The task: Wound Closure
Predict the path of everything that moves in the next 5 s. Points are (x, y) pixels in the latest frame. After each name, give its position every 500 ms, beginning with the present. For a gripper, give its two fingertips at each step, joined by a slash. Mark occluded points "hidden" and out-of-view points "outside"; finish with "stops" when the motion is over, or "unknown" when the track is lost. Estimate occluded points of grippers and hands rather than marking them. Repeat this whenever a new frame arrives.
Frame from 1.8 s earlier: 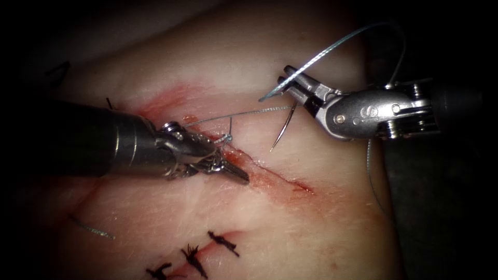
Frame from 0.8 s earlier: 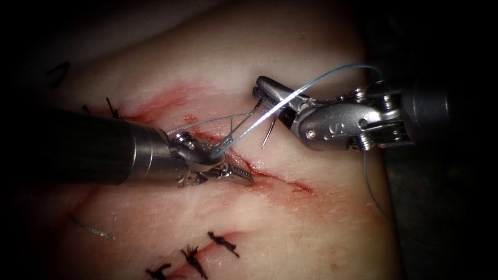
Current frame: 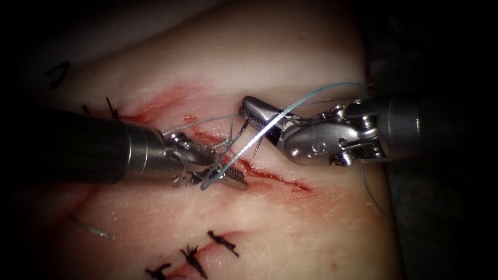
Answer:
curved metal suture needle: (254, 131) (255, 130) (253, 131) (251, 133) (250, 131) (249, 131) (248, 137) (244, 143) (240, 150) (249, 144) (257, 136)
blue-green suture thread: (294, 134) (294, 135) (293, 137) (293, 139) (292, 138) (291, 139) (291, 143) (288, 145) (285, 147) (293, 136) (299, 126)
right gripper: (244, 100)/(241, 110) (248, 98)/(244, 109) (244, 99)/(240, 110) (243, 103)/(240, 114) (241, 100)/(238, 111) (240, 99)/(237, 111) (238, 108)/(235, 120) (235, 115)/(232, 127) (231, 123)/(229, 135) (239, 112)/(235, 123) (246, 98)/(242, 109)

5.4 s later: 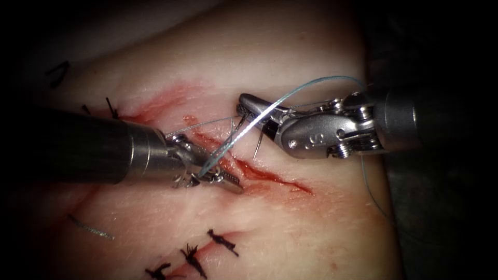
curved metal suture needle: (254, 131) (252, 134) (252, 136) (251, 141) (250, 146) (252, 146) (258, 140) (262, 136) (261, 139) (259, 148) (256, 155)
blue-green suture thread: (293, 131) (292, 133) (292, 138) (290, 141) (288, 144) (289, 141) (295, 129) (304, 119) (308, 107) (307, 102) (306, 101)
left gripper: (239, 182)/(241, 192) (239, 182)/(241, 192) (239, 182)/(241, 192) (239, 182)/(241, 192) (239, 183)/(241, 193) (239, 183)/(241, 193) (238, 184)/(241, 194) (237, 185)/(240, 195) (237, 186)/(240, 196) (233, 186)/(234, 195) (238, 175)/(227, 197)
right gripper: (241, 96)/(238, 108) (240, 101)/(237, 112) (238, 106)/(236, 117) (237, 112)/(234, 123) (235, 118)/(232, 130) (237, 117)/(234, 129) (245, 107)/(242, 118) (252, 101)/(248, 112) (257, 101)/(252, 112) (257, 108)/(251, 118) (255, 116)/(249, 125)

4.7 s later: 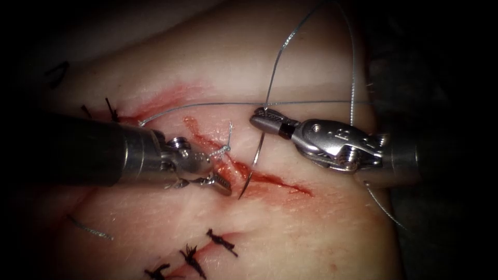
curved metal suture needle: (258, 152) (255, 156) (253, 159) (255, 157) (252, 167) (246, 163) (241, 145) (202, 90) hidden hidden hidden
blue-green suture thread: (306, 100) (306, 102) (306, 103) (307, 103) (311, 102) (309, 107) (302, 117) (285, 129) (261, 149) (264, 166) (267, 177)
left gripper: (230, 186)/(230, 194) (244, 168)/(224, 199) (257, 150)/(219, 204) (260, 178)/(241, 204) (259, 197)/(251, 209) (259, 173)/(254, 183) (260, 124)/(258, 133) (214, 47)/(216, 56) outside outside outside
right gripper: (256, 110)/(251, 120) (254, 120)/(249, 128) (251, 130)/(247, 137) (253, 130)/(248, 136) (256, 133)/(244, 153) (256, 128)/(237, 157) (254, 115)/(231, 145) (223, 168)/(215, 185) (237, 250)/(241, 254) outside outside

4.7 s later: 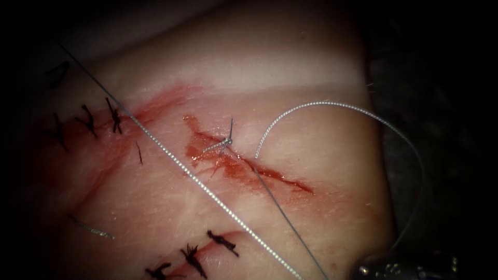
curved metal suture needle: hidden hidden (138, 44) (146, 50) (156, 56) (156, 56) (157, 56) (158, 58) (157, 60) (155, 72) (150, 124)
blue-green suture thread: (272, 171) (264, 181) (258, 189) (257, 191) (256, 191) (258, 191) (269, 194) (283, 192) (299, 185) (306, 181) (281, 189)
left gripper: outside outside (157, 29)/(157, 34) (167, 38)/(167, 43) (179, 49)/(177, 54) (179, 49)/(178, 55) (181, 52)/(179, 57) (181, 55)/(179, 60) (180, 56)/(178, 62) (179, 69)/(176, 75) (176, 126)/(170, 132)
right gripper: outside outside (272, 167)/(264, 179) (276, 198)/(250, 220) (270, 198)/(244, 218) (270, 193)/(249, 209) (275, 201)/(273, 206) (316, 228)/(314, 232) outside outside (332, 171)/(314, 201)

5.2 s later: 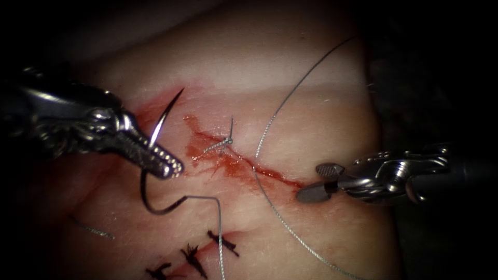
curved metal suture needle: (156, 158) (162, 175) (164, 173) (165, 178) (165, 178) (167, 177) (169, 179) (168, 178) (167, 172) stops
blue-green suture thread: (276, 194) (276, 196) (276, 196) (272, 194) (272, 194) (272, 194) (274, 196) (291, 192) (300, 189) stops
left gripper: (181, 166)/(175, 174) (187, 186)/(179, 194) (189, 185)/(181, 194) (190, 193)/(182, 201) (190, 193)/(182, 201) (193, 191)/(185, 198) (194, 194)/(186, 202) (193, 192)/(185, 200) (192, 187)/(185, 194) (192, 183)/(184, 191) (192, 182)/(184, 190)
right gripper: (316, 168)/(296, 196) (274, 187)/(248, 210) (263, 185)/(239, 205) (254, 192)/(252, 196) (303, 213)/(300, 217) (275, 190)/(248, 208) (255, 202)/(248, 208) (320, 211)/(318, 215) outside outside outside

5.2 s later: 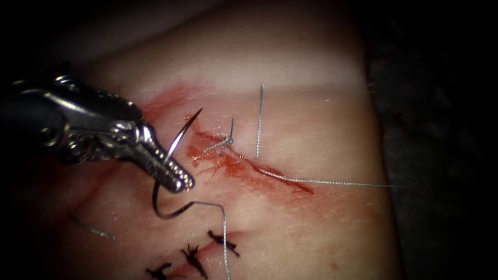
curved metal suture needle: (167, 169) (167, 164) (195, 120) (235, 119) (249, 143) (250, 150) (251, 148) (251, 146) (261, 129) (273, 109) (283, 93)
blue-green suture thread: (300, 191) (295, 192) (270, 160) (291, 143) (296, 142) (296, 143) (294, 143) (293, 149) (307, 152) (325, 154) (340, 156)
left gripper: (192, 182)/(184, 190) (193, 177)/(186, 185) (219, 133)/(216, 147) (250, 151)/(247, 167) (262, 180)/(258, 195) (263, 186)/(258, 201) (264, 186)/(260, 201) (270, 150)/(256, 212) (266, 150)/(253, 203) (260, 161)/(252, 188) (254, 170)/(251, 176)
right gripper: outside outside outside (356, 108)/(354, 102) (279, 129)/(276, 121) (256, 130)/(254, 124) (243, 118)/(241, 112) (239, 119)/(238, 114) (255, 97)/(251, 97) (274, 67)/(269, 74) (290, 44)/(282, 55)

